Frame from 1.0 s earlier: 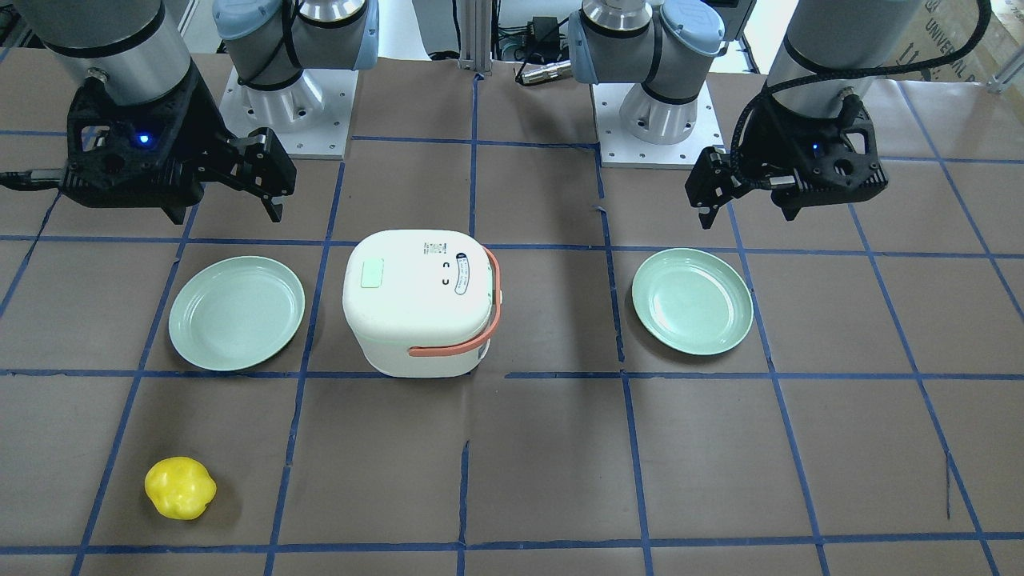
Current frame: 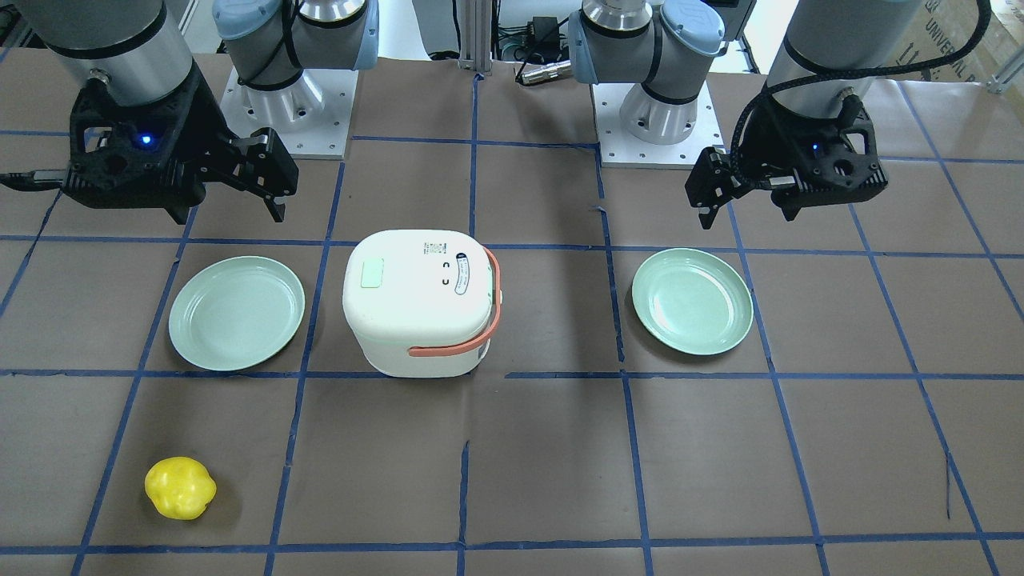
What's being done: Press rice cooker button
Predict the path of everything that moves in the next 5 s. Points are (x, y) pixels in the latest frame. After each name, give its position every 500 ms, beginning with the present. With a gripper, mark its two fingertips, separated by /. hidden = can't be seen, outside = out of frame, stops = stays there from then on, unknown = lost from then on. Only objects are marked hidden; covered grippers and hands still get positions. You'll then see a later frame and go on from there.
robot's right gripper: (278, 216)/(188, 217) (279, 217)/(190, 218) (279, 216)/(190, 217) (286, 218)/(231, 218) (330, 221)/(330, 221) (345, 259)/(345, 259) (359, 274)/(359, 274) (365, 277)/(365, 277) stops

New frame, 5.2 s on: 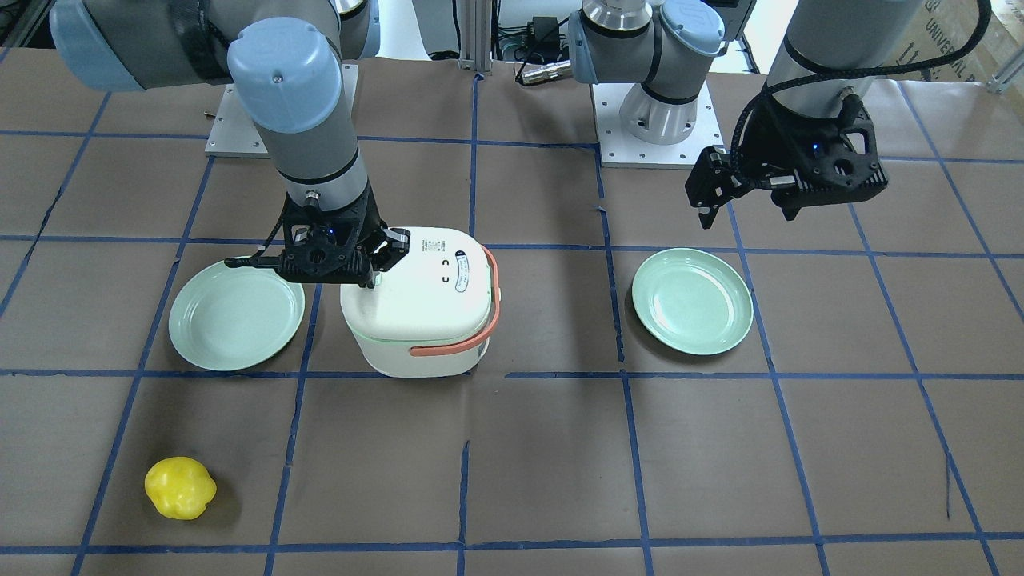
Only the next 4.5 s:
robot's right gripper: (369, 281)/(365, 281) (374, 238)/(318, 237) (303, 214)/(226, 208) (285, 215)/(199, 208) stops

